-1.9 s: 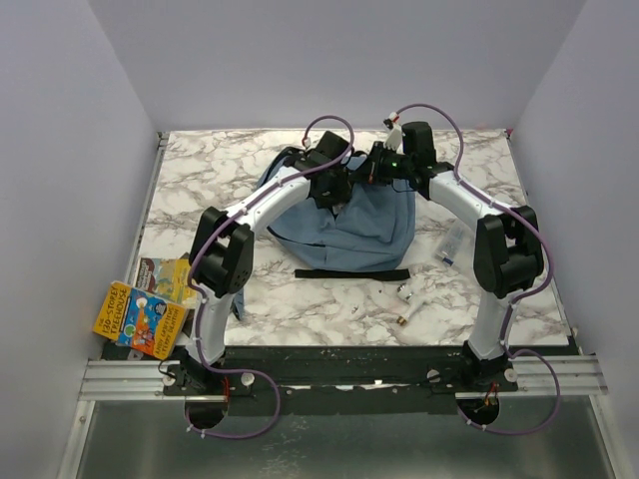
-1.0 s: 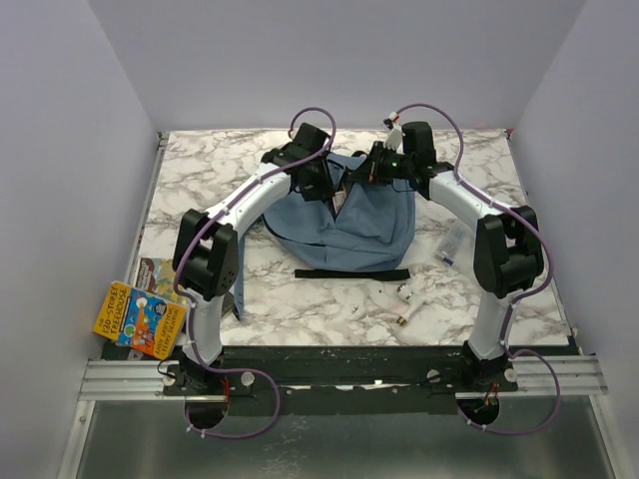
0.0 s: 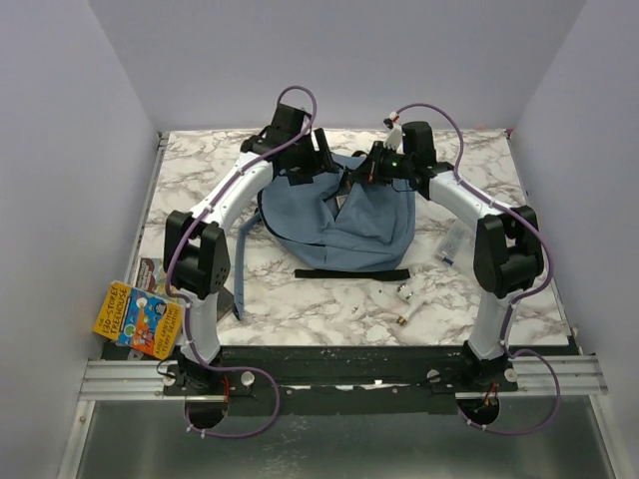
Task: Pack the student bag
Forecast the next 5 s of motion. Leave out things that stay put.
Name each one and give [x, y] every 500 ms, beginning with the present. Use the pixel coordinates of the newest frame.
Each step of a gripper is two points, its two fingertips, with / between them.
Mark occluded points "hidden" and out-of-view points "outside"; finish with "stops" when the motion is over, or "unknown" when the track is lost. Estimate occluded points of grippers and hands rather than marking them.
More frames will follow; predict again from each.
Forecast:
blue backpack: [341, 214] [341, 214] [341, 214] [341, 214] [341, 214] [341, 214] [340, 220] [345, 220] [348, 222] stops
robot's left gripper: [314, 180]/[337, 171] [323, 161]/[342, 148] [300, 193]/[322, 177] [294, 216]/[315, 203] [290, 234]/[312, 221] [296, 228]/[311, 217] [315, 185]/[324, 176] [326, 179]/[337, 162] [337, 179]/[345, 166] [341, 187]/[347, 172] [341, 187]/[348, 167]
robot's right gripper: [349, 178]/[349, 178] [349, 179]/[349, 179] [346, 161]/[359, 160] [328, 166]/[336, 159] [329, 164]/[334, 160] [330, 166]/[330, 166] [340, 168]/[340, 168] stops

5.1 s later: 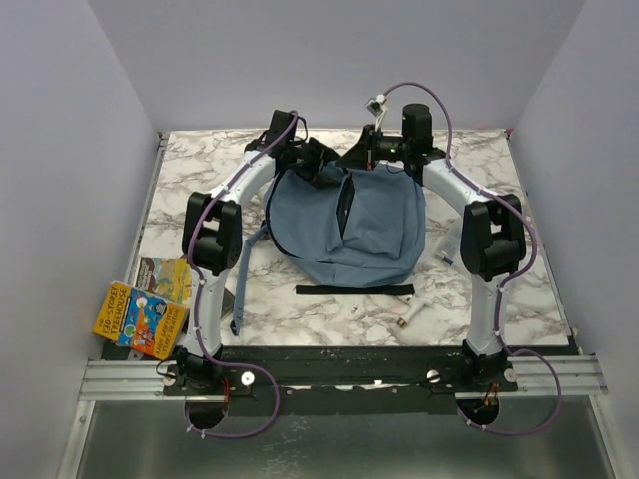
blue backpack: [347, 224] [345, 223] [340, 217] [340, 214] [340, 212] [339, 211] [338, 208] [334, 201] [325, 186] [311, 174] [304, 168]
robot's left gripper: [342, 181]/[348, 163] [342, 172]/[342, 172] [332, 165]/[332, 165] [328, 164]/[328, 164] [323, 167]/[331, 145] [294, 179]/[309, 157] [251, 237]/[273, 219] [272, 230]/[277, 226] [281, 160]/[281, 160] [289, 122]/[289, 122] [295, 130]/[295, 130]
robot's right gripper: [336, 164]/[336, 164] [330, 169]/[330, 169] [336, 196]/[336, 196] [347, 225]/[347, 225] [350, 226]/[357, 227] [356, 223]/[369, 226] [373, 251]/[390, 256] [366, 249]/[383, 255] [357, 205]/[376, 209] [321, 189]/[346, 184] [262, 248]/[271, 230]

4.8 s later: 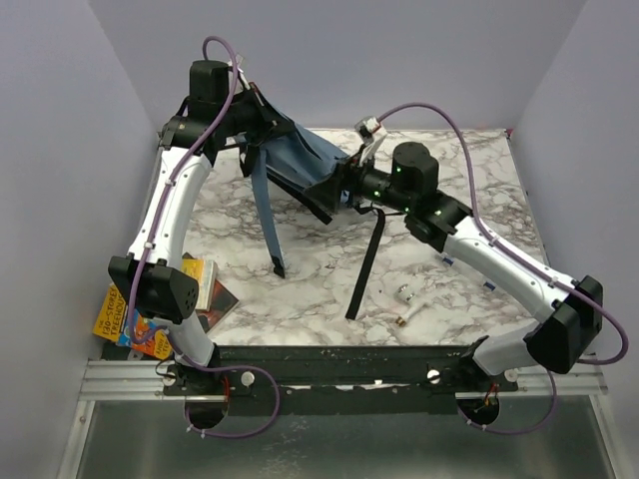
blue backpack: [304, 168] [305, 168] [306, 169] [306, 172] [309, 178] [315, 193] [322, 204] [326, 206] [329, 206] [336, 204] [339, 200]
robot's left gripper: [294, 126]/[294, 126] [296, 135]/[296, 135] [295, 135]/[295, 135] [277, 208]/[291, 199] [253, 218]/[280, 210] [245, 233]/[273, 224] [253, 245]/[275, 230] [254, 213]/[273, 202] [268, 217]/[279, 213] [290, 203]/[290, 203] [301, 192]/[301, 192]
robot's right gripper: [303, 193]/[319, 181] [257, 260]/[262, 250] [320, 223]/[328, 221] [333, 226]/[353, 231] [316, 213]/[331, 233] [331, 233]/[331, 233] [362, 250]/[362, 250] [368, 249]/[369, 249] [369, 249]/[370, 249] [367, 246]/[380, 247] [358, 206]/[384, 208]

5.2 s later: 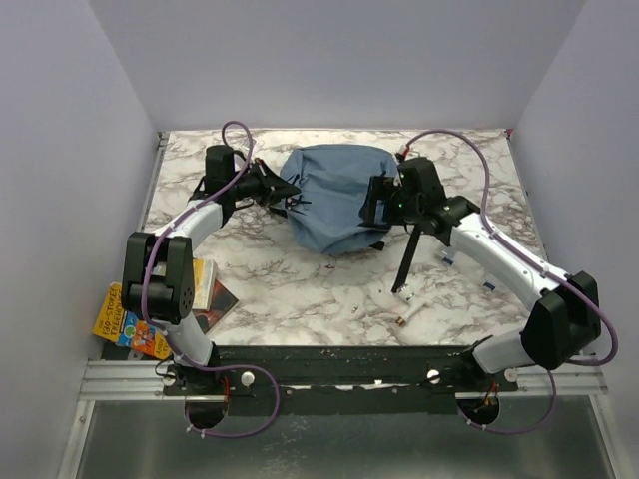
blue backpack: [338, 198] [341, 200] [344, 201] [348, 203] [349, 204] [349, 204] [349, 204] [347, 206] [337, 206] [326, 194] [323, 198]
robot's left gripper: [300, 190]/[300, 189] [298, 188]/[298, 188] [299, 190]/[299, 190] [301, 194]/[301, 193] [302, 191]/[302, 191] [302, 191]/[302, 191] [303, 191]/[303, 191] [298, 191]/[298, 191] [283, 194]/[283, 194] [273, 193]/[273, 191] [258, 223]/[273, 201]
robot's right gripper: [361, 212]/[391, 214] [361, 222]/[388, 224] [297, 247]/[299, 247] [297, 252]/[313, 250] [307, 213]/[319, 222] [301, 214]/[304, 219] [298, 213]/[299, 216] [303, 221]/[303, 221] [347, 255]/[347, 255] [388, 253]/[388, 253] [354, 246]/[367, 247]

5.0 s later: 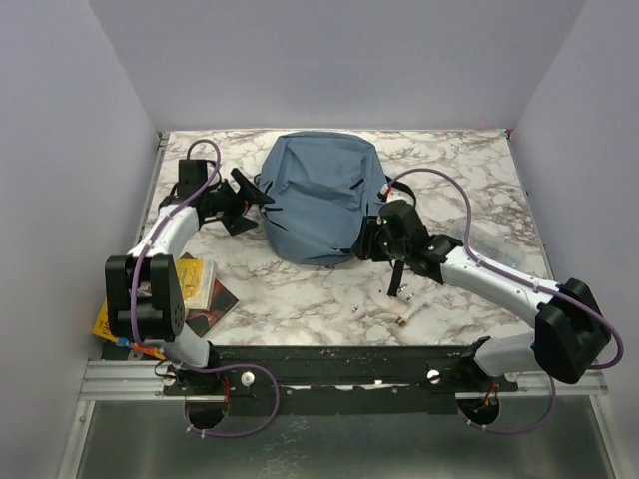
robot's left gripper: [258, 222]/[273, 200] [293, 263]/[309, 239] [305, 245]/[307, 241] [305, 248]/[306, 247] [304, 251]/[304, 251] [303, 254]/[304, 254] stops
robot's right gripper: [354, 247]/[367, 247] [347, 257]/[358, 271] [345, 250]/[351, 265] [349, 251]/[351, 266] [349, 250]/[349, 256] [351, 250]/[351, 252] [362, 238]/[363, 239] [353, 234]/[363, 243] [346, 242]/[351, 249] [345, 256]/[350, 261] [340, 258]/[346, 261]

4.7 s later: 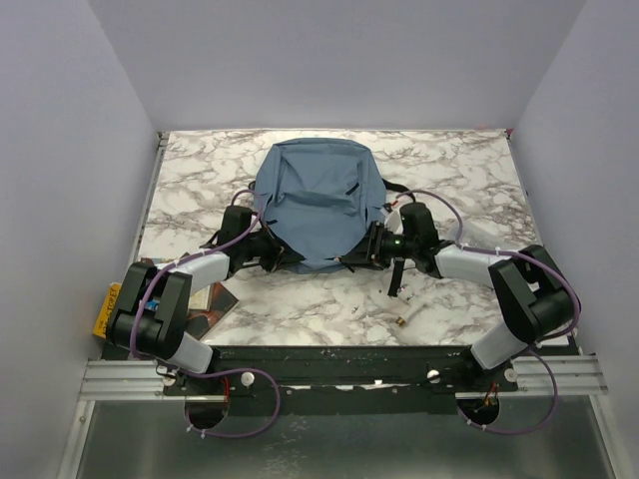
blue backpack: [319, 205] [319, 205] [319, 204] [318, 203] [318, 202] [317, 202] [316, 204] [316, 204] [322, 209] [333, 215] [334, 217]
robot's left gripper: [303, 258]/[304, 258] [304, 258]/[304, 258] [304, 258]/[304, 258] [297, 253]/[297, 253] [298, 255]/[298, 254] [298, 257]/[298, 257] [277, 261]/[291, 244] [257, 240]/[267, 229] [275, 232]/[275, 232] [288, 228]/[288, 228] [291, 237]/[291, 237]
robot's right gripper: [344, 259]/[349, 263] [338, 261]/[344, 264] [339, 266]/[341, 266] [362, 257]/[362, 257] [377, 234]/[377, 234] [381, 232]/[393, 232] [336, 227]/[352, 225] [308, 251]/[322, 247] [300, 271]/[310, 271] [296, 218]/[302, 226] [288, 225]/[291, 237]

